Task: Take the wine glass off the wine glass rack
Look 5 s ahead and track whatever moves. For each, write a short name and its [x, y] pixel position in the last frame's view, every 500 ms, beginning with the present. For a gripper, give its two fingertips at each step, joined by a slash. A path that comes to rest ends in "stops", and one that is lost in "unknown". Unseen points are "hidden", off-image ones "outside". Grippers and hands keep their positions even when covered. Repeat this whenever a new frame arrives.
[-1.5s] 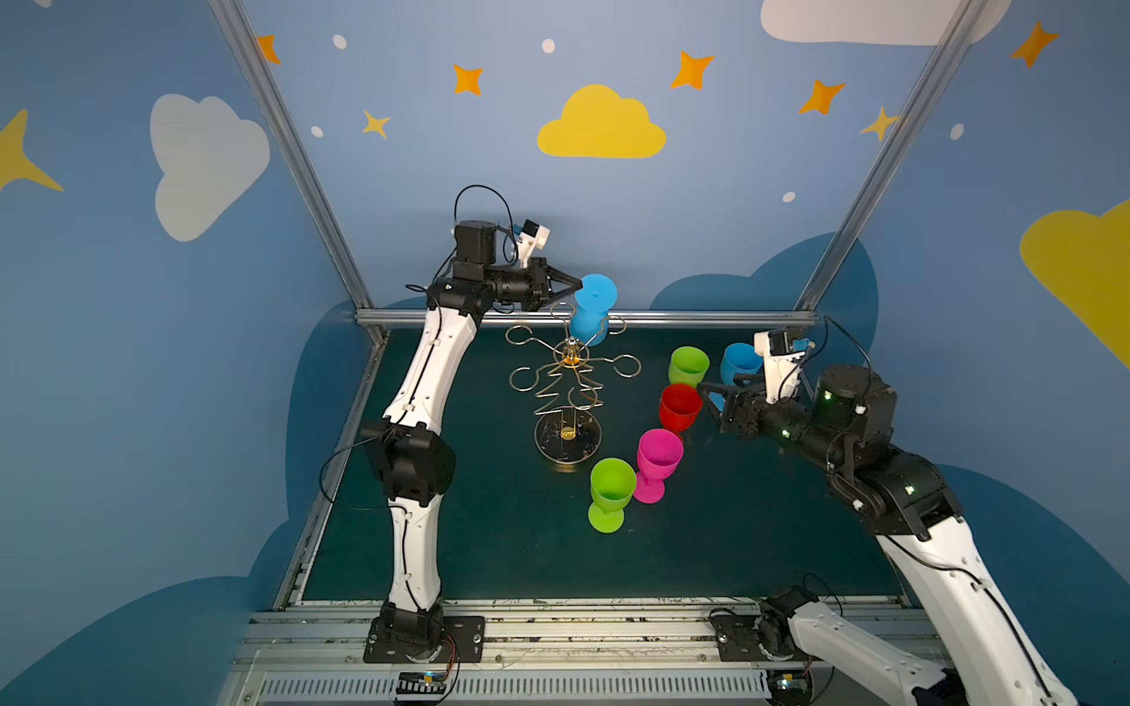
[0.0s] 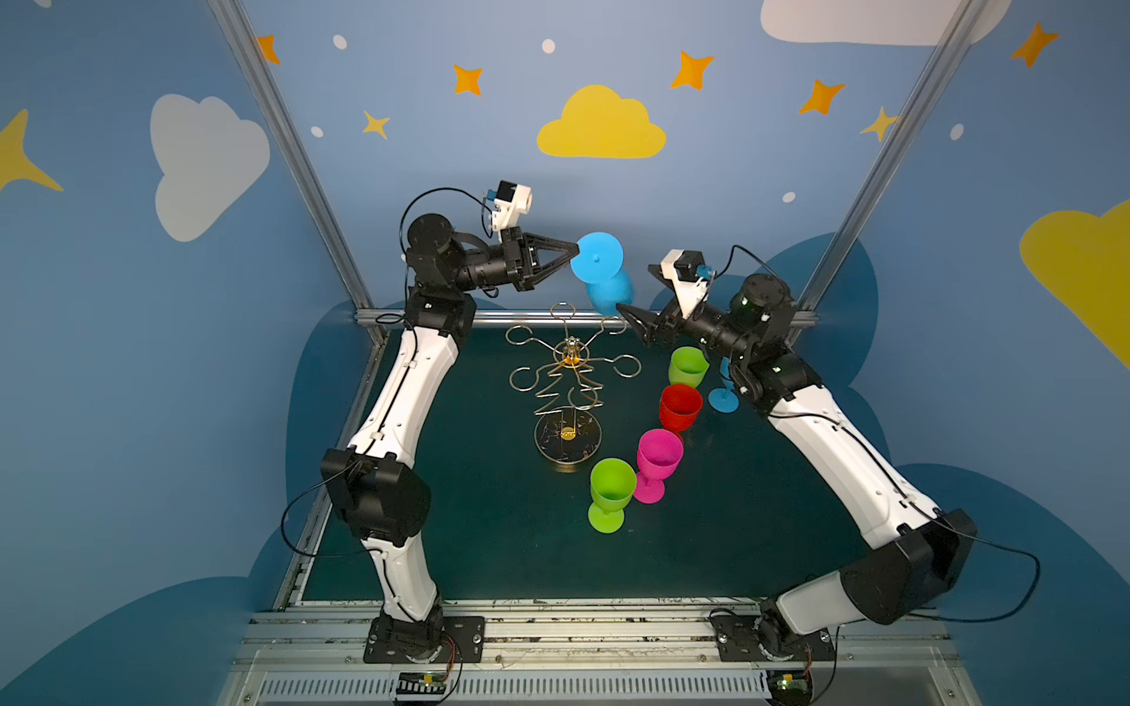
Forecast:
blue plastic wine glass: [604, 277] [604, 282] [603, 279] [608, 277] [617, 293] [625, 319] [633, 344] [636, 358] [643, 355] [653, 353] [650, 346]
left gripper: [577, 247]/[576, 254] [581, 254]/[579, 261] [580, 249]/[578, 256] [579, 243]/[578, 255] [584, 252]/[583, 268] [591, 271]/[589, 289] [599, 291]/[596, 309] [602, 303]/[600, 317] [593, 315]/[596, 322] [590, 325]/[595, 330] [585, 320]/[588, 325]
right gripper: [616, 305]/[646, 307] [590, 312]/[627, 309] [587, 310]/[626, 306] [593, 312]/[631, 306] [603, 329]/[641, 320] [613, 353]/[650, 341] [623, 377]/[659, 362] [627, 387]/[663, 372] [638, 380]/[678, 369] [669, 379]/[703, 357] [691, 379]/[721, 362]

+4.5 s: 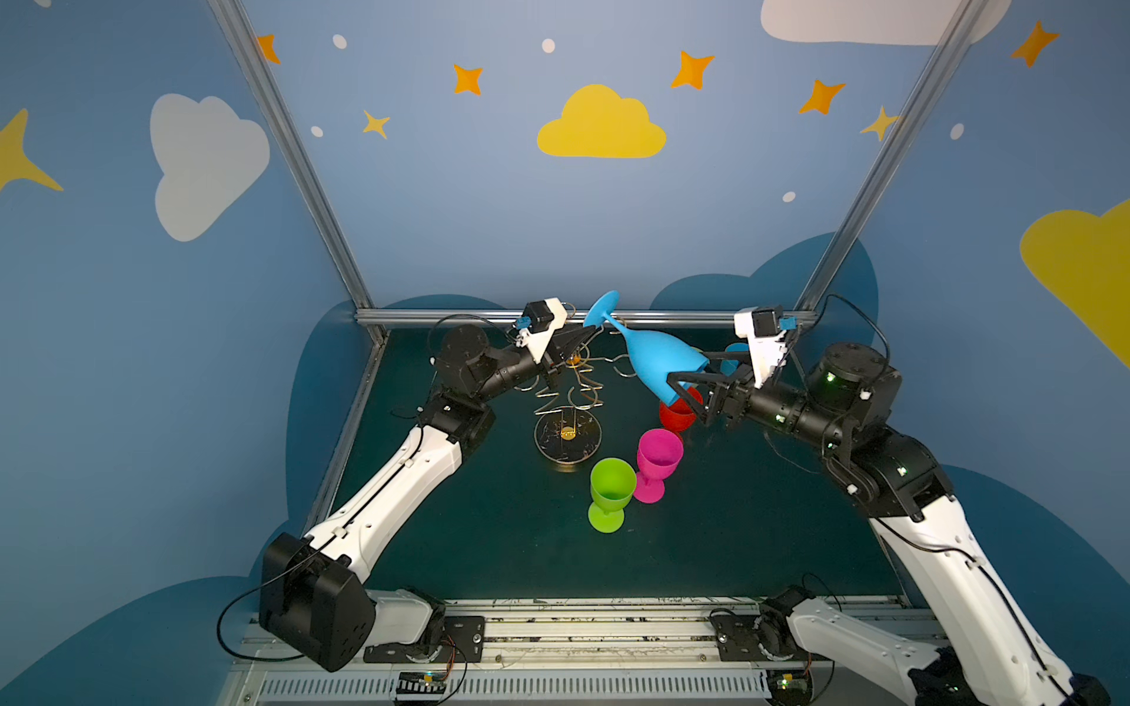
blue plastic wine glass: [653, 353] [650, 346] [680, 338] [712, 330] [755, 434] [721, 477] [701, 484] [694, 477] stops
left gripper: [590, 325]/[595, 330] [585, 320]/[588, 325] [563, 308]/[586, 332] [540, 297]/[584, 341] [469, 312]/[525, 342] [428, 339]/[490, 350] [415, 346]/[477, 351] [404, 348]/[471, 351] [417, 374]/[474, 379] [430, 399]/[476, 407] [441, 421]/[480, 431]
right gripper: [669, 379]/[703, 357] [691, 379]/[721, 361] [719, 362]/[739, 352] [749, 344]/[757, 342] [784, 442]/[790, 437] [740, 465]/[747, 459] [715, 466]/[724, 462] [706, 457]/[713, 457] [714, 445]/[731, 444] [723, 433]/[749, 431] [730, 424]/[764, 420]

